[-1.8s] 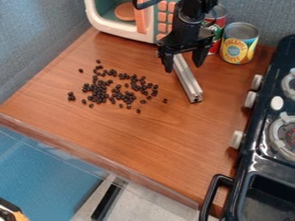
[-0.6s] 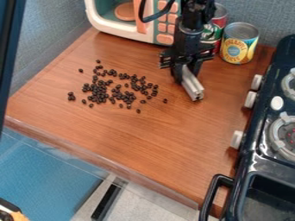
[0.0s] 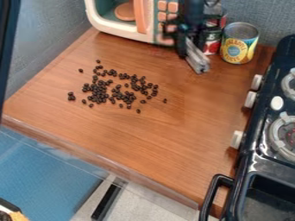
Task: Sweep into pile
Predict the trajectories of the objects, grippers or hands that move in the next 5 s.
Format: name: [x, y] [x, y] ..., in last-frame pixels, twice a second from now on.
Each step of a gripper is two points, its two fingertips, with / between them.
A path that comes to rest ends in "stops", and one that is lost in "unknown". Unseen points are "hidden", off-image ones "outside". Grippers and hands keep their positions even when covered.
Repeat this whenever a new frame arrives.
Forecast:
silver aluminum bar: [189, 50] [149, 46] [107, 46] [69, 49] [55, 53] [58, 58] [60, 67] [60, 69] [60, 72] [65, 76] [84, 81]
black robot gripper: [182, 58]/[199, 52] [139, 53]/[156, 54] [97, 51]/[114, 56] [60, 53]/[75, 60] [48, 55]/[63, 61] [50, 60]/[64, 66] [52, 70]/[66, 75] [52, 71]/[66, 76] [53, 73]/[66, 79] [57, 77]/[71, 83] [77, 83]/[91, 88]

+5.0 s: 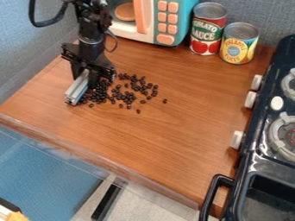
silver aluminum bar: [84, 81] [98, 84] [111, 87] [132, 92] [144, 94] [133, 83] [106, 63] [83, 47] [82, 54] [83, 60] [100, 67]
dark coffee beans: [117, 89] [124, 90] [131, 91] [149, 97] [162, 100] [167, 102] stops
black robot gripper: [77, 83]/[91, 88] [90, 85]/[105, 91] [103, 88]/[118, 94] [123, 94]/[139, 99] [135, 97]/[153, 102] [123, 86]/[140, 91] [96, 65]/[112, 71] [74, 48]/[88, 56] [72, 55]/[86, 63] [74, 62]/[87, 70] [92, 68]/[105, 76]

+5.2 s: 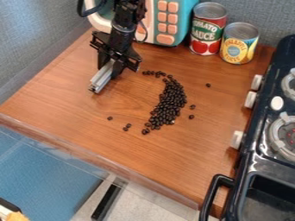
silver aluminum bar: [109, 70] [135, 71] [153, 78] [141, 69] [130, 60] [112, 62] [98, 88] [92, 98] [95, 101] [104, 112] [112, 116]
black robot gripper: [101, 71]/[114, 79] [127, 72]/[140, 80] [144, 78]/[158, 86] [133, 70]/[147, 77] [122, 61]/[136, 69] [103, 64]/[118, 71] [89, 91]/[104, 97] [83, 99]/[98, 105] [86, 103]/[101, 109] [94, 115]/[112, 121] [103, 120]/[122, 125]

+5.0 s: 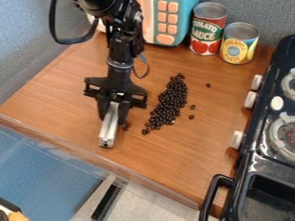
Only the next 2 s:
silver aluminum bar: [112, 116] [130, 110] [126, 95] [123, 79] [121, 70]
black robot gripper: [103, 120]/[122, 125] [120, 115]/[138, 118] [117, 100]/[135, 102] [113, 85]/[132, 87] [111, 76]/[130, 78]

